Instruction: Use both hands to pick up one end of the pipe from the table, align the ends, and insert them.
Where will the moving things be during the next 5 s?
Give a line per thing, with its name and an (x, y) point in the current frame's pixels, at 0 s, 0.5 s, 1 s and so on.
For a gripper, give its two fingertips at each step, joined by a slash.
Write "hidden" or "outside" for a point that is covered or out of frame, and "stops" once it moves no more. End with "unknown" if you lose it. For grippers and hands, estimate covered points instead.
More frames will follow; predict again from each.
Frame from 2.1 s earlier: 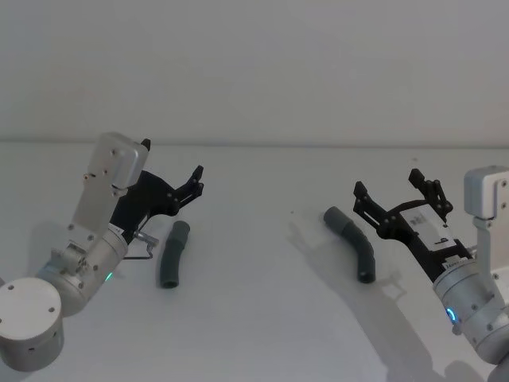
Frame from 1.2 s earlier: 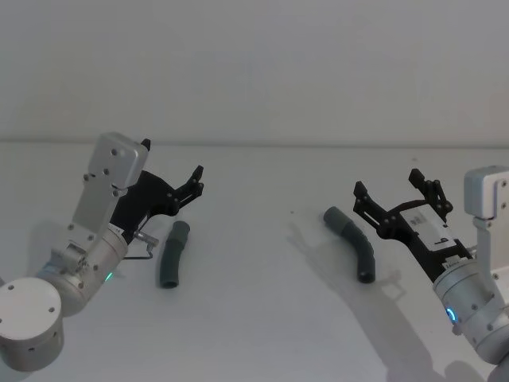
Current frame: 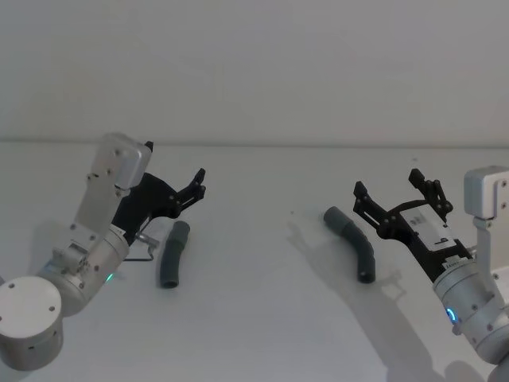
robot's left gripper: (152, 143)/(202, 171) (164, 163)/(210, 193) (151, 190)/(198, 216) (141, 210)/(188, 234) (130, 221)/(176, 245) (128, 224)/(175, 247) (139, 224)/(186, 246) (148, 225)/(194, 247) (152, 225)/(198, 245) (153, 224)/(200, 243) (148, 226)/(195, 245)

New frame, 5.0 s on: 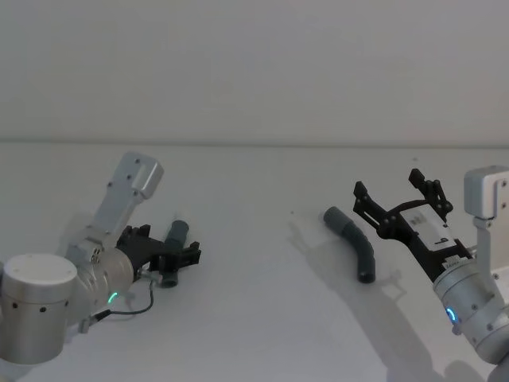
robot's left gripper: (148, 226)/(195, 245) (152, 228)/(197, 246) (157, 231)/(196, 246) (164, 234)/(190, 244) (166, 235)/(187, 244) stops
robot's right gripper: (359, 186)/(412, 172) (359, 186)/(412, 172) (359, 186)/(412, 172) (359, 186)/(412, 172) (359, 186)/(412, 172) (342, 203)/(393, 185) (320, 233)/(365, 208) (327, 243)/(367, 215) (336, 247)/(375, 221) (334, 249)/(372, 225) (333, 250)/(371, 228)

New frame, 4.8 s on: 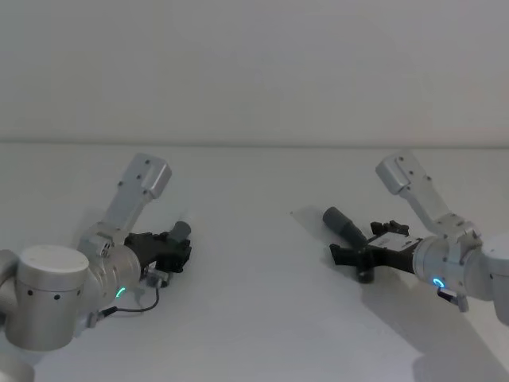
gray hose with white connector: (170, 251) (170, 251) (170, 251) (170, 251) (170, 251) (170, 251) (170, 251) (170, 251) (170, 242) (170, 226) (170, 209)
gray corrugated hose with socket: (355, 241) (355, 241) (355, 241) (355, 241) (354, 242) (354, 243) (353, 244) (353, 245) (357, 235) (364, 218) (370, 202)
robot's left gripper: (168, 237)/(184, 243) (167, 237)/(184, 244) (167, 237)/(184, 244) (167, 237)/(184, 244) (168, 237)/(184, 244) (168, 237)/(184, 244) (168, 237)/(184, 243) (168, 237)/(184, 243) (168, 236)/(184, 243) (168, 218)/(185, 226) (171, 189)/(188, 199)
robot's right gripper: (333, 249)/(371, 227) (332, 252)/(370, 230) (334, 251)/(364, 234) (336, 250)/(362, 236) (338, 250)/(361, 237) (340, 249)/(359, 239) (343, 248)/(358, 240) (345, 248)/(357, 241) (345, 247)/(357, 241) (353, 229)/(365, 222) (363, 197)/(375, 189)

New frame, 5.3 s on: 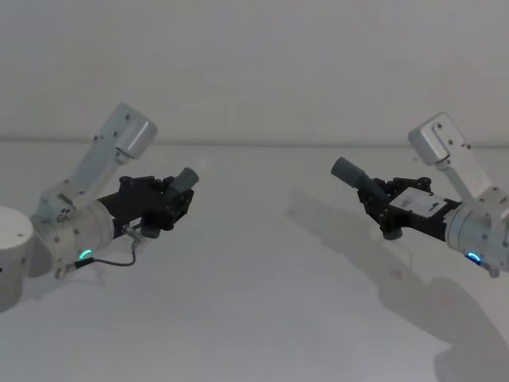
gray hose with white connector: (169, 197) (173, 192) (178, 202) (183, 217) (187, 230) (191, 235) (195, 238) (199, 240) (203, 241) (203, 239) (199, 238)
gray corrugated hose with socket: (372, 193) (362, 201) (347, 221) (329, 234) (317, 238) (310, 241) (308, 241) stops
robot's left gripper: (175, 180)/(190, 191) (180, 177)/(192, 191) (187, 188)/(195, 205) (192, 208)/(196, 227) (198, 220)/(199, 239) (203, 225)/(204, 245) (207, 227)/(207, 247) (212, 230)/(212, 250) (216, 230)/(216, 250) (215, 229)/(215, 249) (211, 228)/(212, 248)
robot's right gripper: (362, 194)/(373, 184) (352, 205)/(361, 193) (338, 227)/(343, 212) (320, 242)/(324, 224) (309, 248)/(312, 229) (304, 249)/(308, 231) (302, 251)/(305, 233) stops

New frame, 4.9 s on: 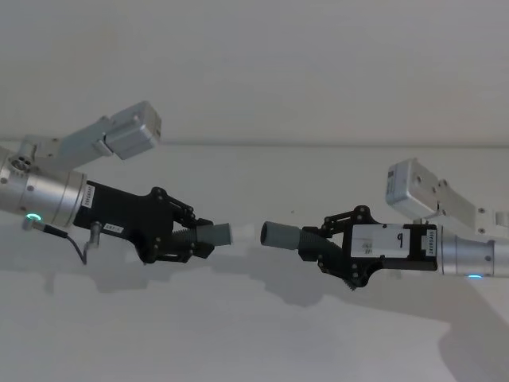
gray corrugated hose with socket: (309, 244) (307, 245) (305, 247) (304, 247) (303, 247) (302, 247) (301, 248) (299, 249) stops
robot's right gripper: (301, 253)/(304, 235) (300, 254)/(303, 236) (298, 255)/(301, 238) (297, 255)/(299, 238) (296, 255)/(298, 238) (296, 255)/(298, 237) (294, 257)/(296, 239) (293, 257)/(294, 240) stops

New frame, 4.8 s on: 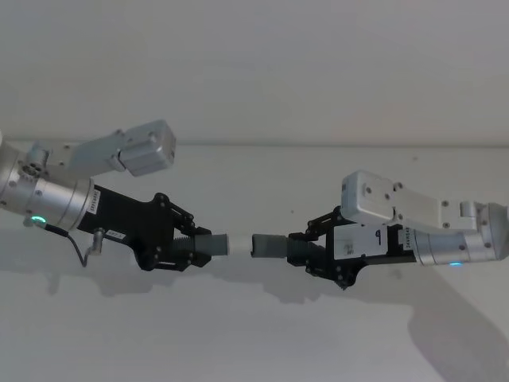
gray hose with white connector: (196, 247) (196, 247) (197, 249) (195, 251) (193, 248) (191, 248) (188, 250) (188, 251) stops
gray corrugated hose with socket: (297, 251) (297, 252) (297, 254) (294, 255) (293, 255) (293, 256) (292, 256) (291, 256) (289, 255) stops
robot's left gripper: (210, 237)/(209, 257) (209, 236)/(208, 257) (210, 240)/(209, 260) (208, 242)/(206, 262) (205, 238)/(205, 258) (205, 238)/(204, 258) (201, 240)/(200, 260) (200, 241)/(199, 261) (201, 244)/(200, 264) stops
robot's right gripper: (290, 259)/(291, 242) (290, 260)/(290, 243) (288, 262)/(288, 244) (286, 262)/(286, 245) (286, 264)/(286, 246) (286, 265)/(286, 248) (285, 265)/(285, 248) (283, 264)/(284, 247) (282, 263)/(282, 246) (280, 263)/(280, 246) (277, 264)/(277, 247)

